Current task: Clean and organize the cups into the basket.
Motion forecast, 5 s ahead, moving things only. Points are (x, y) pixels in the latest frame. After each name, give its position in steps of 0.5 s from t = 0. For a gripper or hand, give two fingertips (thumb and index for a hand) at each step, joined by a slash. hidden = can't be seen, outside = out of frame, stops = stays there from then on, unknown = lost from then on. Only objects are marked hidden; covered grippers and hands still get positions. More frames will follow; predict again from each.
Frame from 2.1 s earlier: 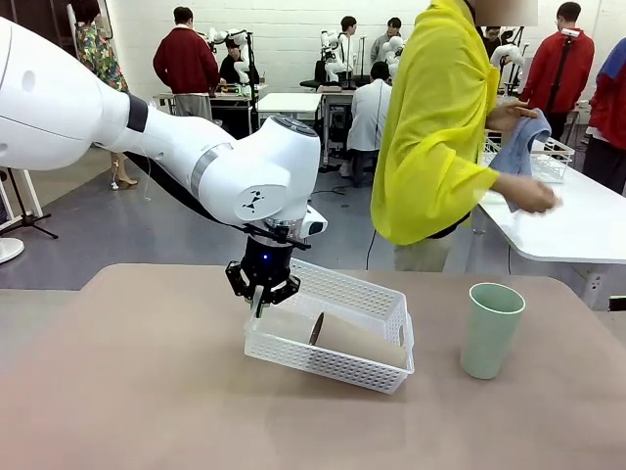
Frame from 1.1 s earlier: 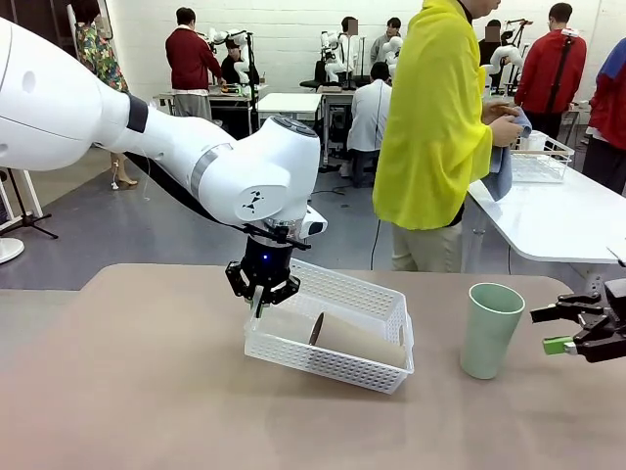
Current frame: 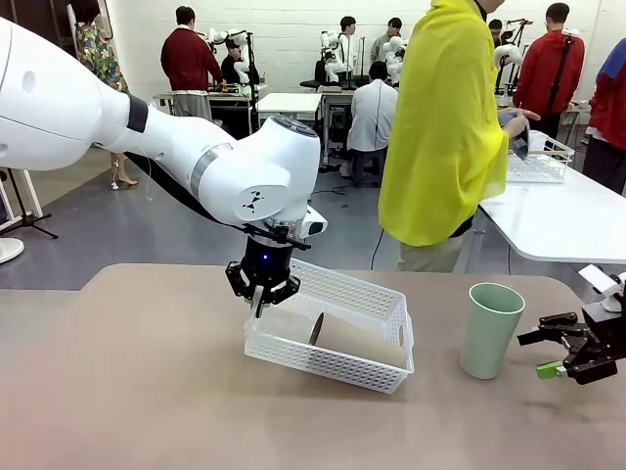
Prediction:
mint green cup: (491, 330) (488, 330) (486, 329) (484, 329) (484, 329) (482, 320) (484, 279) (496, 238) (479, 240) (411, 259) (405, 283)
blue cloth: (511, 137) (514, 142) (517, 146) (523, 150) (537, 135) (527, 126) (523, 127) (522, 128) (517, 127) hidden hidden
hand on the left: (521, 115)/(528, 122) (524, 113)/(530, 121) (527, 111)/(532, 119) (532, 110)/(536, 118) (531, 97)/(536, 105) (512, 102)/(517, 110) (509, 103)/(514, 111) (505, 106)/(511, 114) (506, 105)/(511, 114) outside outside
hand on the right: (523, 110)/(540, 118) outside outside outside (540, 89)/(552, 90) outside outside outside outside outside outside
robot's right gripper: (521, 343)/(537, 372) (504, 338)/(521, 366) (492, 332)/(510, 360) (482, 325)/(497, 352) (464, 331)/(474, 349) (465, 328)/(478, 351) (467, 275)/(474, 295) (482, 244)/(483, 263) (471, 246)/(472, 265) (416, 270)/(409, 287) (412, 290)/(408, 307)

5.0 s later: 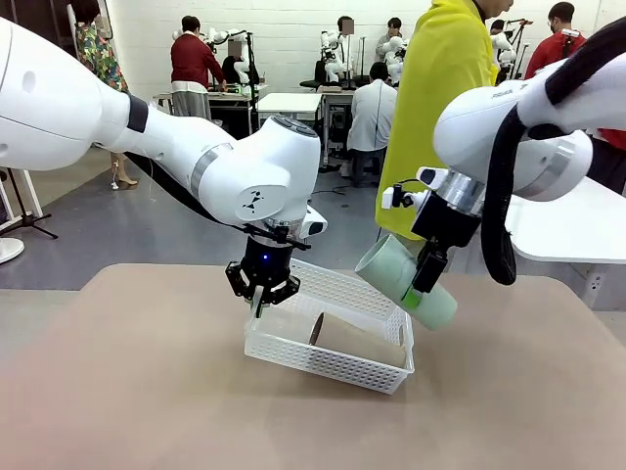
mint green cup: (405, 283) (389, 279) (367, 282) (360, 290) (358, 301) (357, 310) stops
brown cup: hidden hidden hidden hidden hidden hidden hidden (510, 119) (508, 120) (509, 127) (519, 157)
blue cloth: hidden (546, 150) (523, 147) hidden hidden hidden hidden (519, 150) (520, 156) (522, 162) (523, 161)
hand on the left: outside outside outside outside outside outside outside (531, 111)/(541, 114) (532, 112)/(543, 116) (536, 117)/(551, 121) (525, 144)/(542, 154)
robot's right gripper: (412, 290)/(408, 307) (396, 285)/(393, 303) (372, 286)/(370, 304) (362, 298)/(361, 316) (362, 304)/(362, 322) (362, 303)/(361, 322) (362, 296)/(362, 315) (425, 255)/(438, 279) (593, 262)/(617, 304) outside (599, 285)/(620, 318)

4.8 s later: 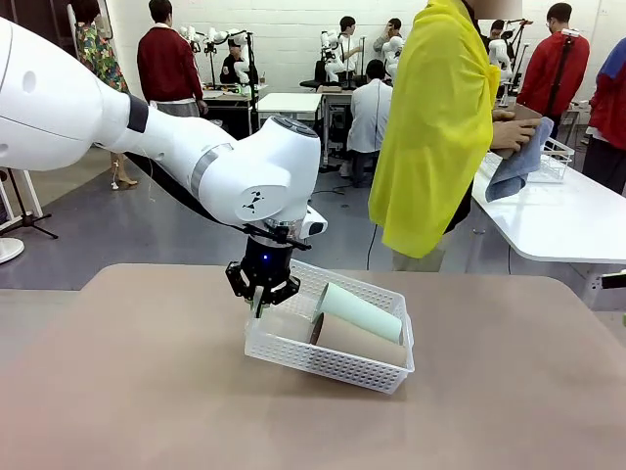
brown cup: (514, 131) (528, 196) (495, 297) (485, 329) stops
blue cloth: (519, 162) (528, 161) (529, 172) (527, 174) (520, 156) (506, 142) (506, 141) (519, 138) (536, 157) (548, 147) (554, 162)
hand on the left: (523, 120)/(541, 122) (527, 178)/(544, 201) (494, 260)/(485, 299) (496, 284)/(456, 327) (527, 197)/(520, 215) (515, 145)/(521, 155) (513, 139)/(521, 149) (526, 142)/(536, 153) (566, 121)/(571, 129) (576, 79)/(586, 82) (597, 107)/(604, 113)
hand on the right: (515, 114)/(521, 127) (531, 115)/(542, 131) (539, 121)/(547, 138) (538, 122)/(544, 138) (529, 115)/(530, 126) (508, 109)/(512, 117) (506, 108)/(510, 116) (520, 104)/(523, 111) (543, 116)/(558, 119) outside outside
robot's right gripper: (604, 284)/(624, 317) (605, 284)/(624, 317) (605, 284)/(624, 317) (605, 284)/(624, 317) (599, 289)/(619, 321) (535, 316)/(547, 344) (518, 316)/(525, 342) (516, 317)/(524, 343) (506, 322)/(516, 349) (493, 332)/(506, 357) (476, 337)/(490, 362)

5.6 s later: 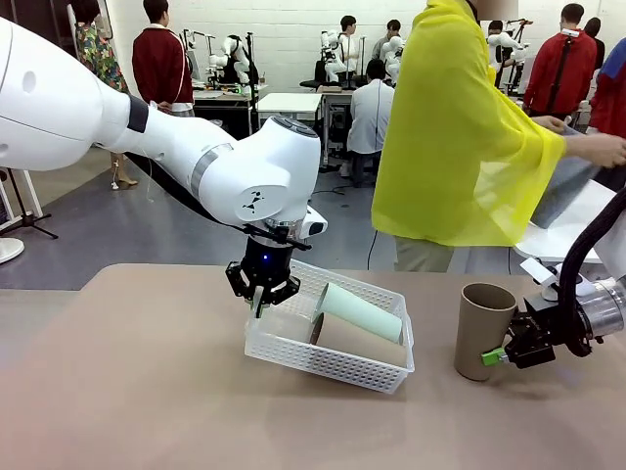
brown cup: (483, 331) (485, 296) (490, 258) (492, 247) (453, 248) (416, 259) (398, 277) (380, 295) (379, 298) (376, 302) (368, 305)
blue cloth: (561, 179) (571, 198) (570, 207) (567, 209) (570, 212) stops
hand on the left: (622, 141)/(624, 150) (599, 183)/(603, 194) (573, 198)/(579, 209) (563, 201)/(571, 212) outside outside outside (597, 214)/(601, 226) (586, 203)/(589, 213) outside outside
robot's right gripper: (469, 346)/(473, 352) (471, 326)/(481, 349) (480, 257)/(487, 280) (483, 257)/(488, 279) (455, 258)/(459, 281) (420, 281)/(421, 300) (407, 305)/(405, 324) (394, 303)/(391, 324) (394, 303)/(392, 324) (392, 306)/(390, 328) (380, 307)/(381, 329)

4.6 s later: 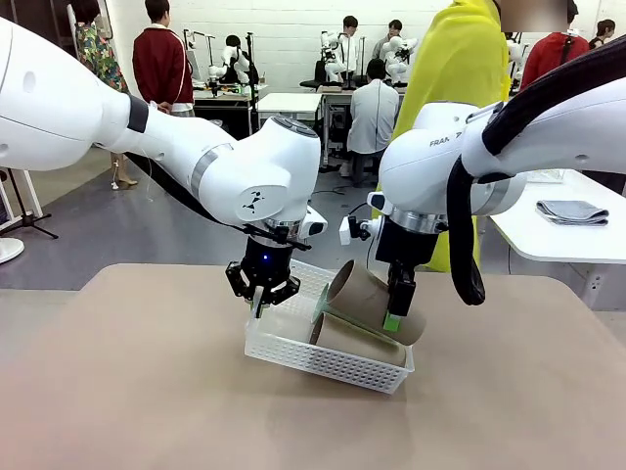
robot's right gripper: (390, 307)/(389, 329) (378, 306)/(379, 328) (376, 307)/(378, 331) (374, 307)/(378, 334) (373, 304)/(377, 331) (378, 298)/(382, 324) (392, 267)/(393, 295) (457, 264)/(460, 298) (517, 266)/(525, 304) (517, 265)/(526, 303) (541, 260)/(557, 292)

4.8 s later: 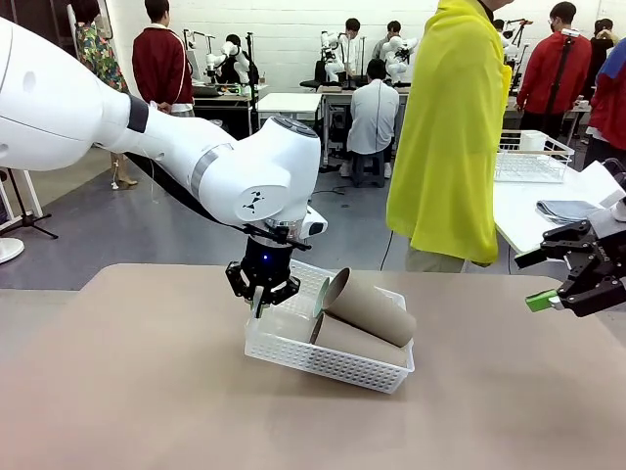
white plastic basket: (330, 327) (330, 327) (330, 327) (330, 327) (330, 327) (328, 327) (312, 326) (241, 328) (170, 330) (105, 326) (87, 319)
mint green cup: (358, 311) (358, 311) (358, 311) (358, 311) (358, 311) (356, 311) (341, 311) (278, 312) (214, 312) hidden (137, 301)
brown cup: (357, 344) (357, 344) (357, 344) (357, 344) (357, 344) (355, 343) (339, 343) (270, 346) (202, 349) (138, 343) (123, 336)
brown cup: (369, 307) (369, 307) (369, 307) (369, 307) (369, 307) (367, 307) (351, 307) (284, 308) (217, 308) (154, 304) (139, 297)
robot's left gripper: (258, 315)/(255, 314) (258, 315)/(255, 314) (258, 315)/(255, 314) (258, 315)/(255, 314) (258, 315)/(255, 314) (258, 315)/(255, 314) (247, 313)/(244, 313) (175, 322)/(172, 321) (100, 324)/(97, 323) (33, 326)/(29, 326) (13, 321)/(10, 320)
robot's right gripper: (519, 265)/(529, 303) (618, 243)/outside outside outside outside stops

